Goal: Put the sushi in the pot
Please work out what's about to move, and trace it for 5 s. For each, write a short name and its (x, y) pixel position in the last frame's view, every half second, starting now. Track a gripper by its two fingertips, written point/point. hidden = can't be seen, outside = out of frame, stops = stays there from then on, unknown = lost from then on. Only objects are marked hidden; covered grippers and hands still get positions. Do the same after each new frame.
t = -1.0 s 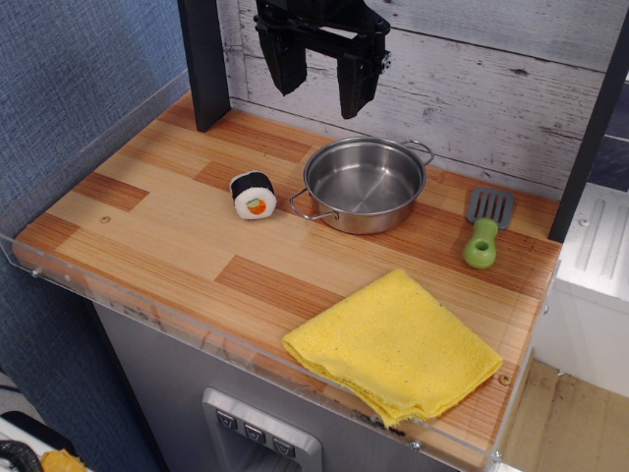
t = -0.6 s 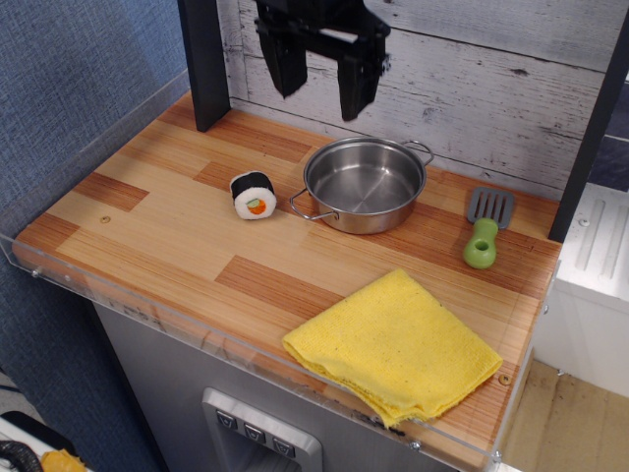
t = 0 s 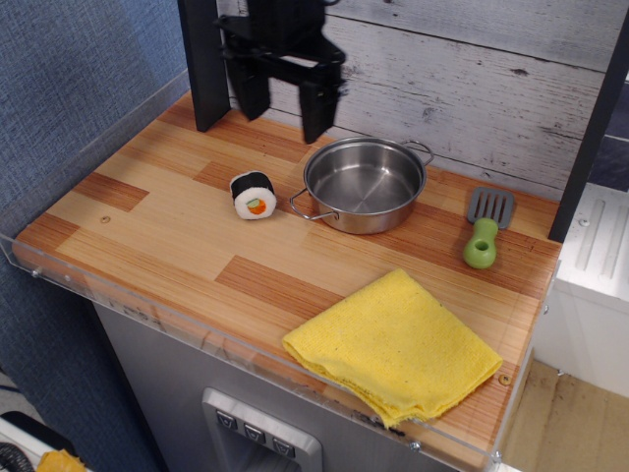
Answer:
toy sushi roll: (253, 196) (254, 194) (262, 188) (270, 181) (275, 180) (279, 179) (283, 179) (291, 177) (300, 177) (318, 160) (388, 133)
steel pot: (364, 185) (365, 185) (370, 185) (375, 185) (376, 185) (376, 185) (376, 185) (389, 186) (407, 187) (407, 187) (413, 183)
black robot gripper: (253, 119)/(312, 143) (226, 170)/(280, 192) (232, 187)/(282, 210) (238, 205)/(284, 228) (242, 209)/(287, 231) (246, 209)/(292, 230) (250, 209)/(296, 228) (264, 193)/(306, 209) (284, 178)/(320, 192) (304, 161)/(337, 175) (375, 135)/(409, 149)

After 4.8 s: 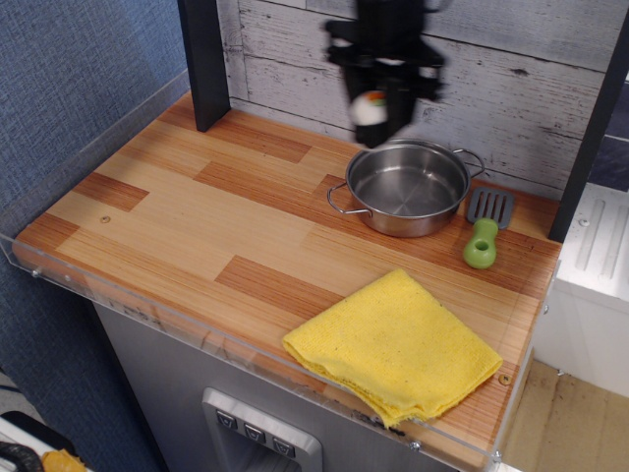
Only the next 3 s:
toy sushi roll: (371, 119) (412, 154) (453, 190) (385, 154) (372, 149) (372, 164) (372, 179)
steel pot: (407, 187) (421, 178) (435, 169) (356, 173) (348, 175) stops
black robot gripper: (359, 121)/(393, 135) (400, 156)/(433, 171) (442, 192)/(474, 207) (372, 155)/(405, 170) (357, 150)/(391, 165) (345, 150)/(387, 168) (340, 151)/(392, 172)

